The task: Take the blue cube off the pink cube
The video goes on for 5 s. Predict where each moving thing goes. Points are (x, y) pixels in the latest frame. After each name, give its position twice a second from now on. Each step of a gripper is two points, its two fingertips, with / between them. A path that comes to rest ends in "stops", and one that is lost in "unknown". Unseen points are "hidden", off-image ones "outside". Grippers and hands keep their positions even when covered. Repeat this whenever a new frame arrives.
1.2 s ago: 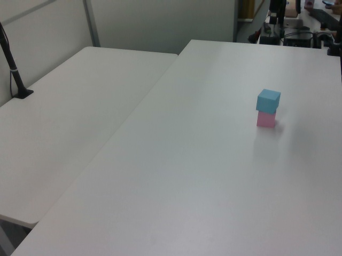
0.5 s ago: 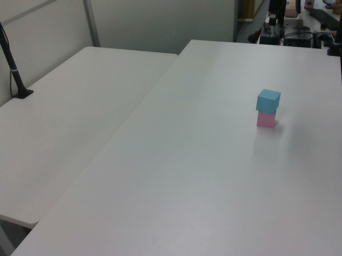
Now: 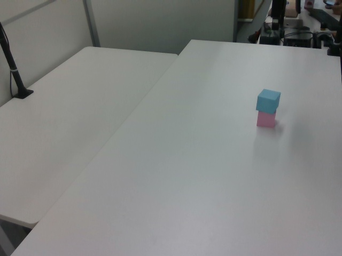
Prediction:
blue cube: (268, 101) (268, 101) (268, 101) (268, 101) (268, 101) (264, 99) (245, 93) (228, 116) (223, 128) (221, 133) (221, 133)
robot gripper: (277, 40)/(279, 27) (279, 50)/(280, 37) (269, 76)/(277, 64) (268, 93)/(276, 81) (265, 100)/(272, 88) (261, 99)/(266, 91) (243, 93)/(247, 85) (226, 117)/(229, 108) (222, 124)/(225, 112) (225, 110)/(230, 96) (243, 66)/(250, 55)

